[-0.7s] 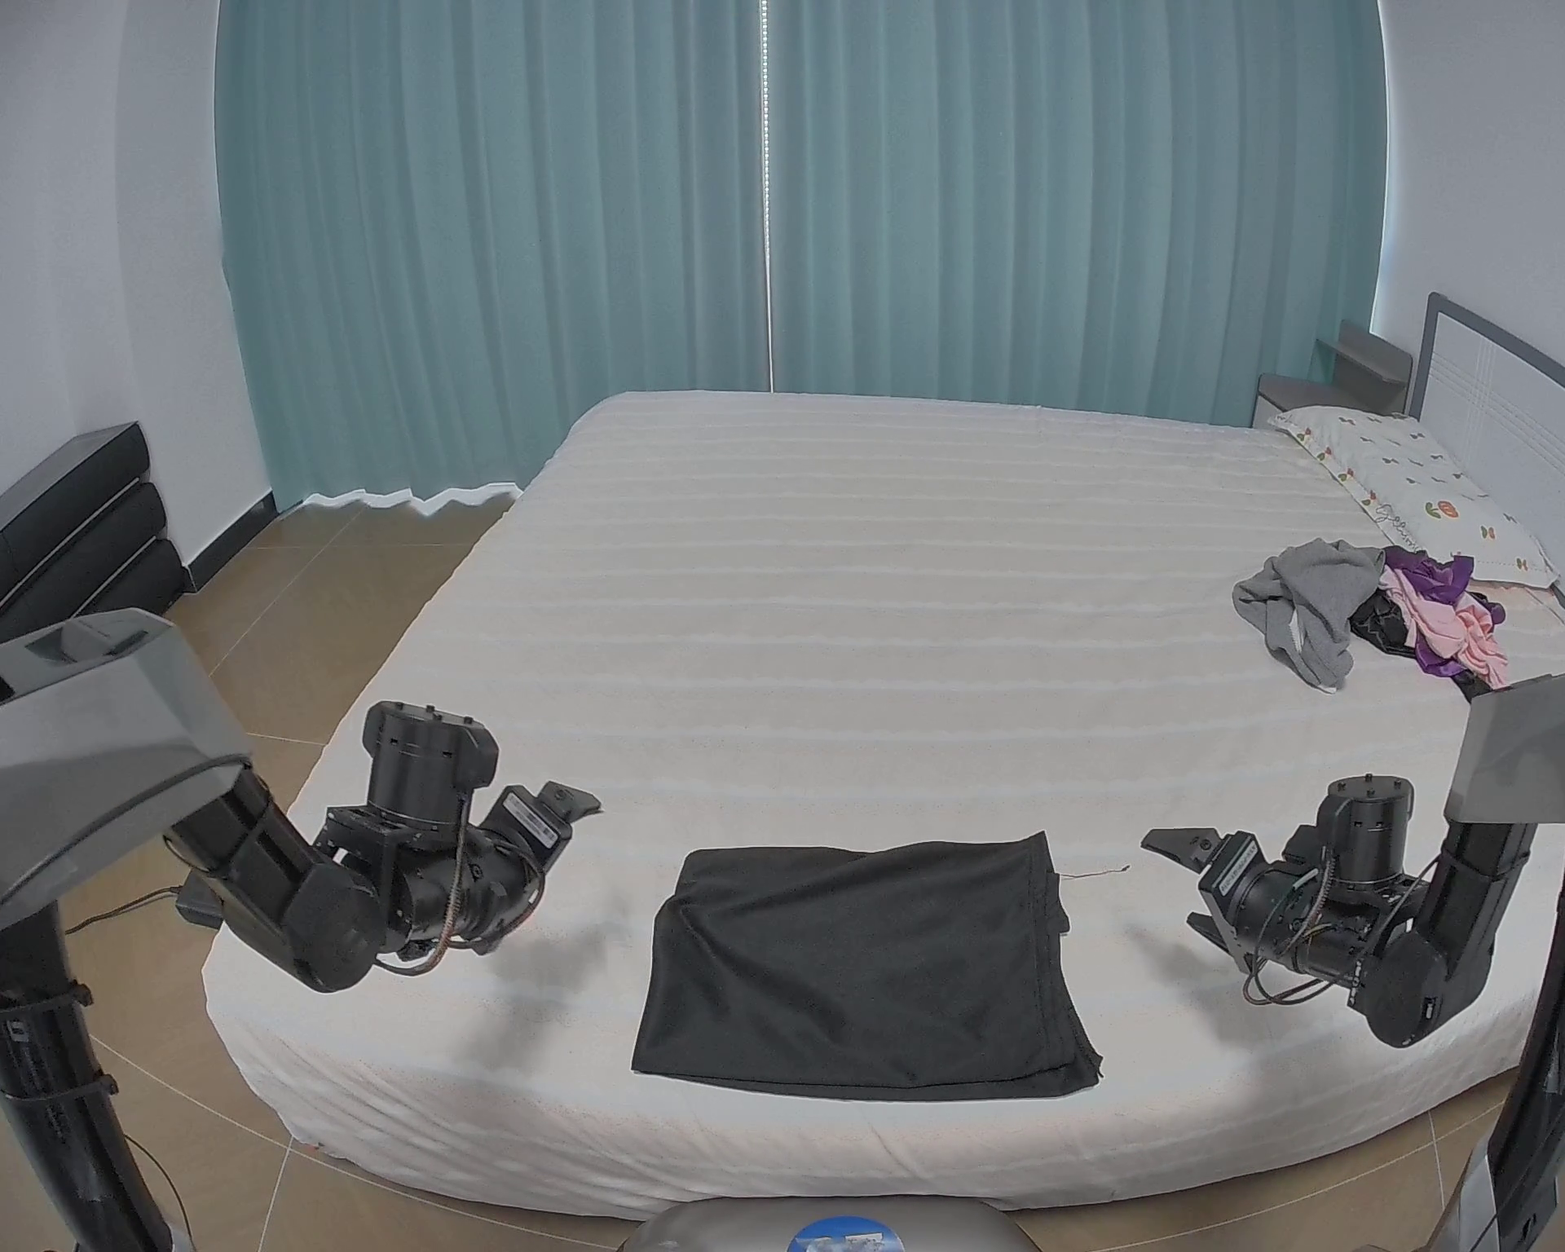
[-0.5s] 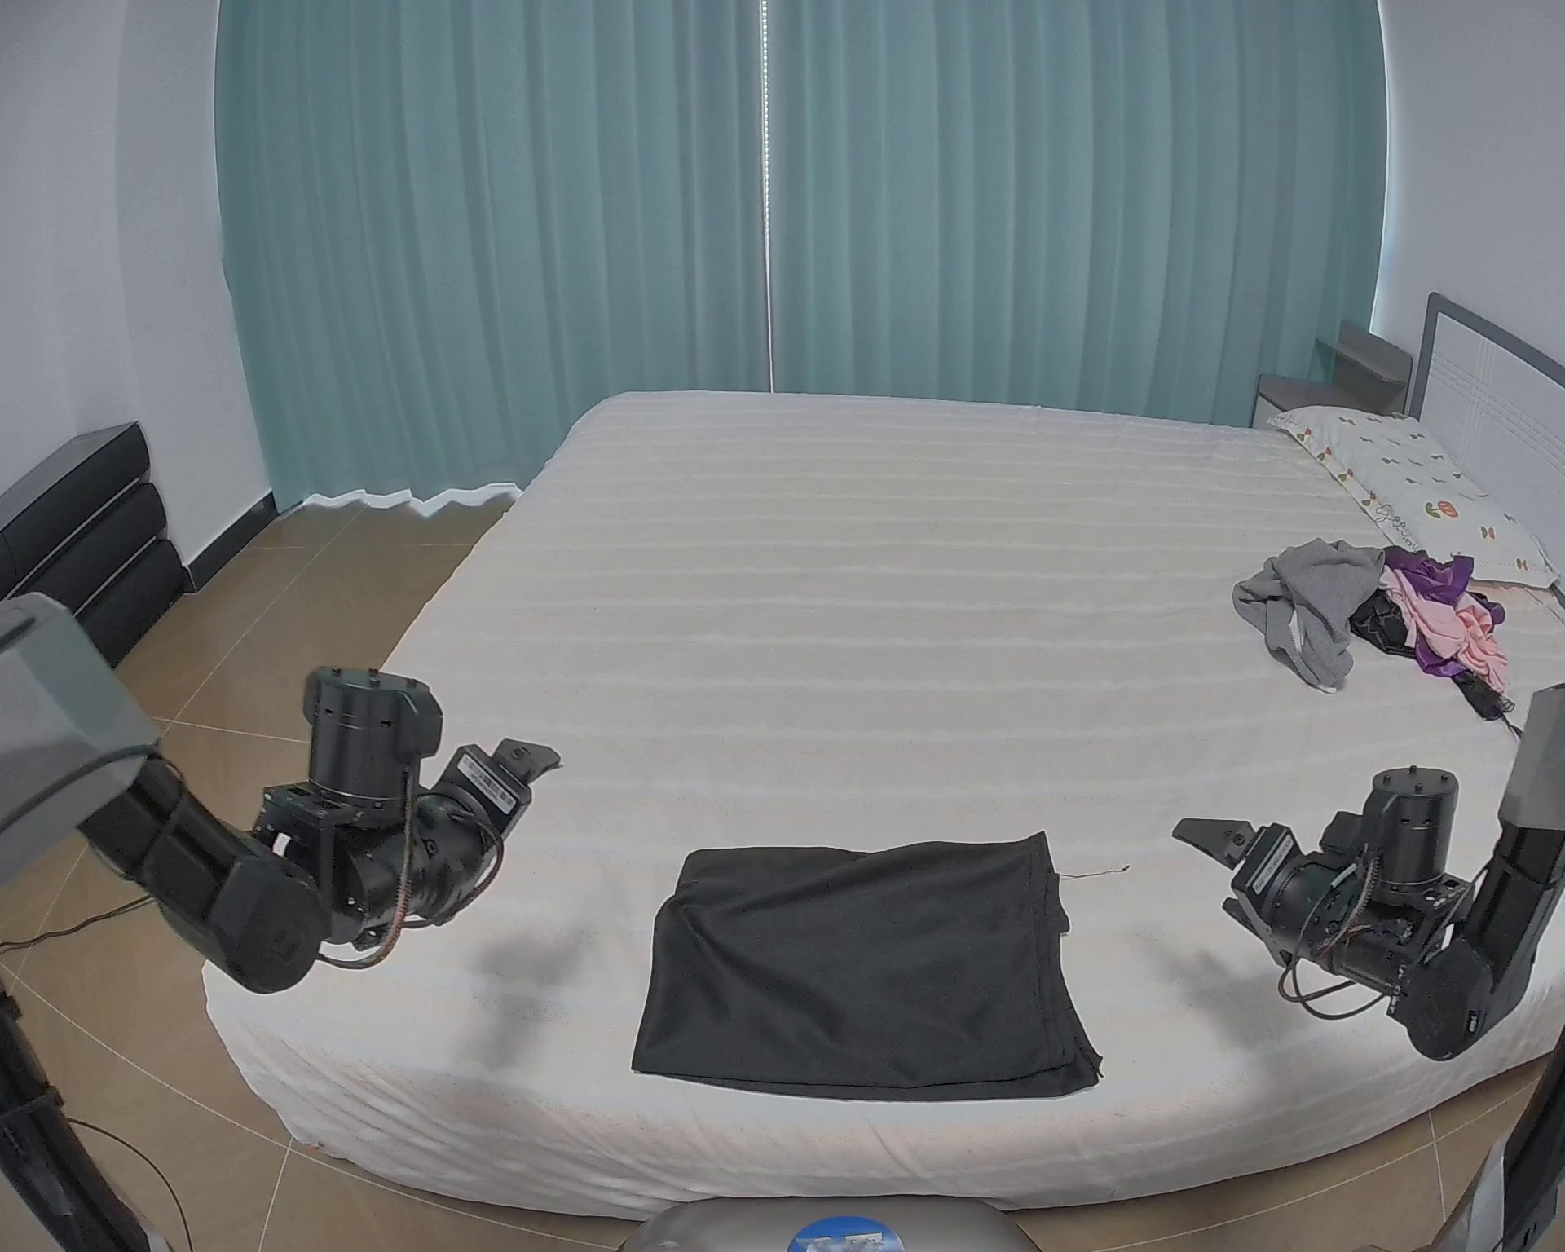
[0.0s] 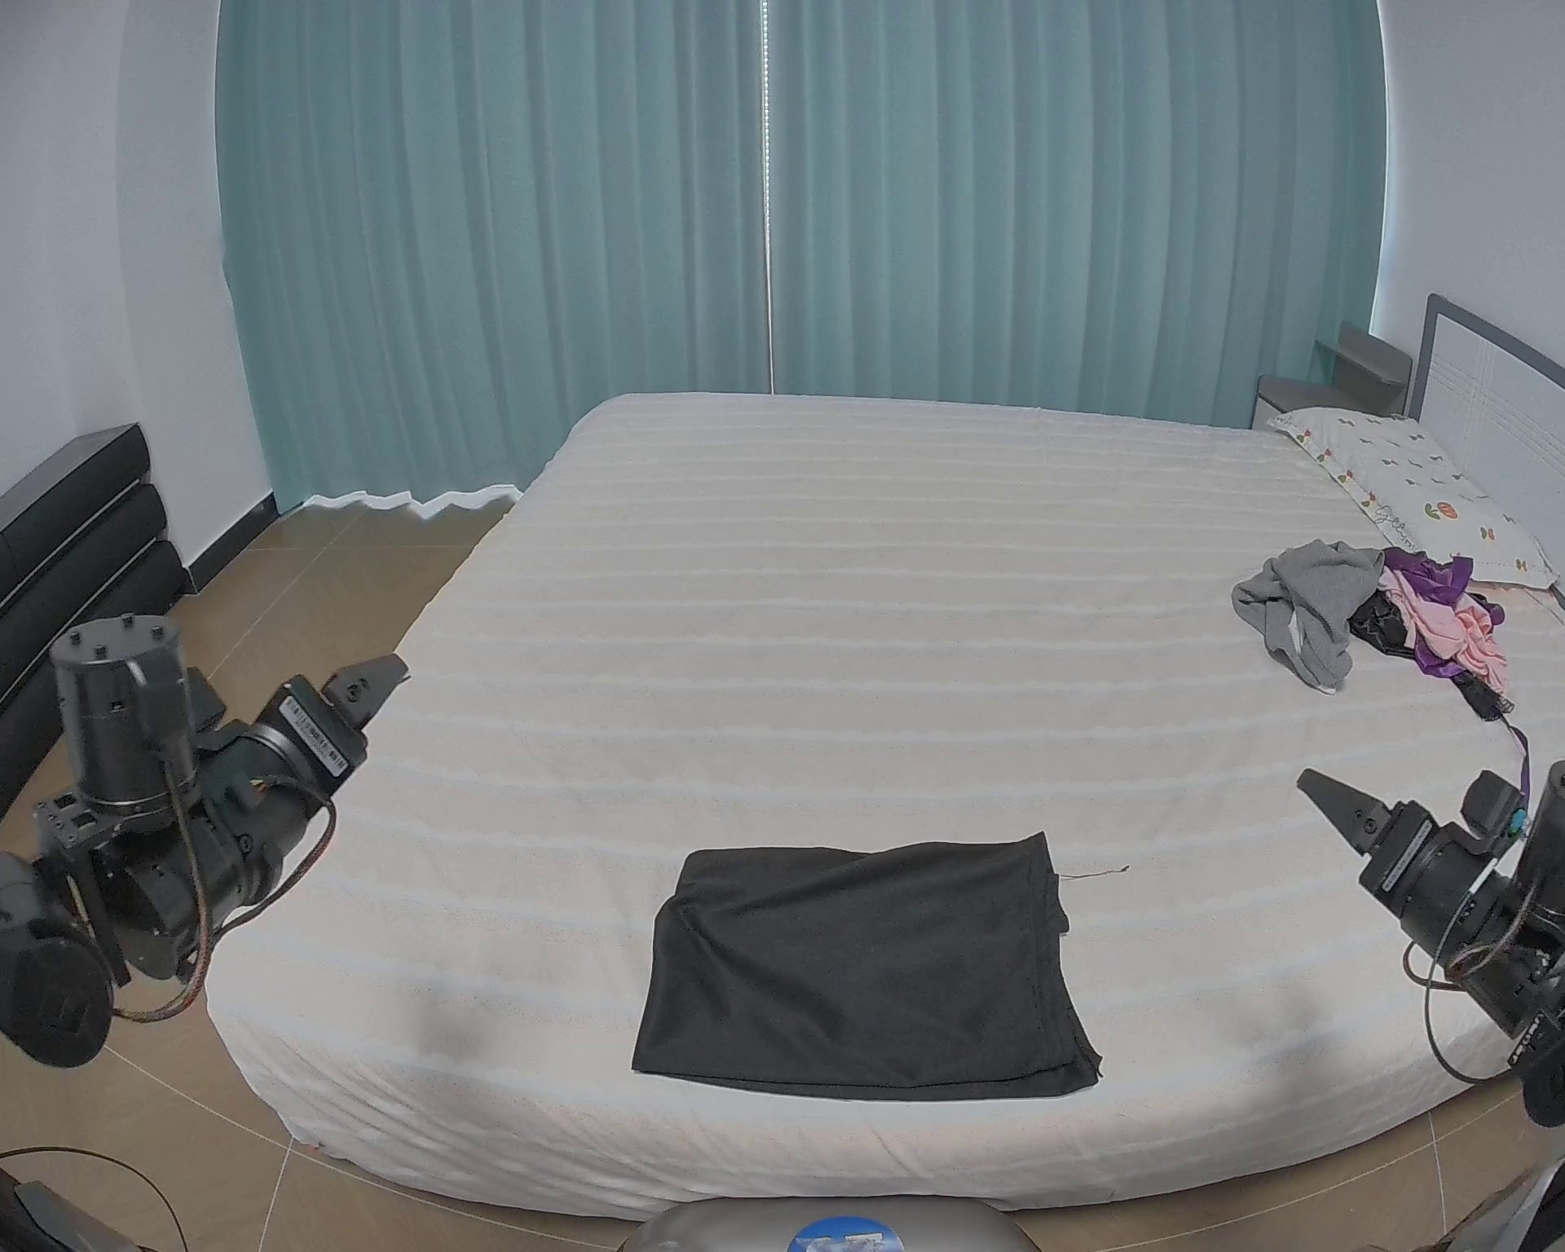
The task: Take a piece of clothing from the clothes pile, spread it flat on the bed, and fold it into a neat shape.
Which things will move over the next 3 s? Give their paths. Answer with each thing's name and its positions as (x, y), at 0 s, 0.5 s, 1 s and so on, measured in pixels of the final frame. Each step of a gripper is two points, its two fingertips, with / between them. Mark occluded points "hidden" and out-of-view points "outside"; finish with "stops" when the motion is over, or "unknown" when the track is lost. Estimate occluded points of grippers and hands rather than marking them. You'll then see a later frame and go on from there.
robot's left gripper: (316, 771)/(401, 675) (175, 763)/(265, 682) outside/(86, 733) outside outside outside/(71, 996) outside/(86, 1011)
robot's right gripper: (1302, 785)/(1357, 839) (1404, 837)/(1460, 857) (1474, 959)/(1541, 914) (1488, 1043)/outside (1532, 1025)/outside (1546, 1011)/outside (1491, 1031)/outside

